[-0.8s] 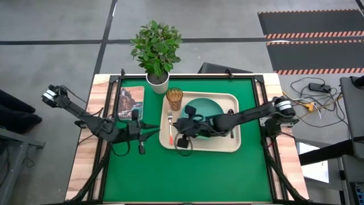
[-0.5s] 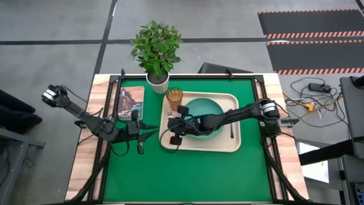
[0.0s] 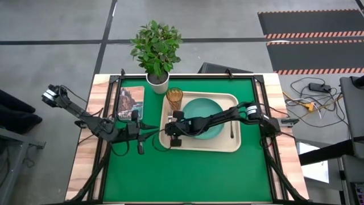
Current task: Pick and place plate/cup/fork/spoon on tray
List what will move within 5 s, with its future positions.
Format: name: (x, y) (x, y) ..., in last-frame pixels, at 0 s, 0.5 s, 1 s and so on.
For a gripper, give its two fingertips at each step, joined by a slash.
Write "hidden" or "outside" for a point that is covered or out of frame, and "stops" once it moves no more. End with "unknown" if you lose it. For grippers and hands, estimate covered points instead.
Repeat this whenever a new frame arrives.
robot's right gripper: (169, 126)/(169, 126) (168, 128)/(168, 128) (168, 124)/(168, 124) (171, 109)/(171, 109) (173, 103)/(173, 103) (172, 107)/(172, 107) (168, 120)/(168, 119) (168, 123)/(168, 123) (171, 123)/(171, 123) (172, 120)/(172, 120) (175, 130)/(175, 130)

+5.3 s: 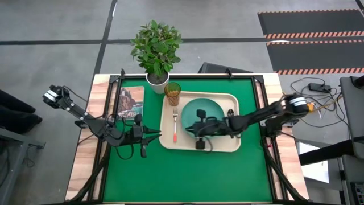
robot's left gripper: (161, 132)/(161, 134) (160, 135)/(160, 137) (153, 129)/(153, 131) (149, 125)/(149, 125) (145, 127)/(145, 127) (143, 126)/(143, 126) (146, 128)/(146, 128) (148, 130)/(148, 130) (150, 131)/(150, 131) stops
robot's right gripper: (184, 128)/(184, 128) (207, 123)/(207, 123) (225, 118)/(225, 118) (232, 116)/(232, 115) (235, 117)/(235, 117) (234, 126)/(234, 126) stops

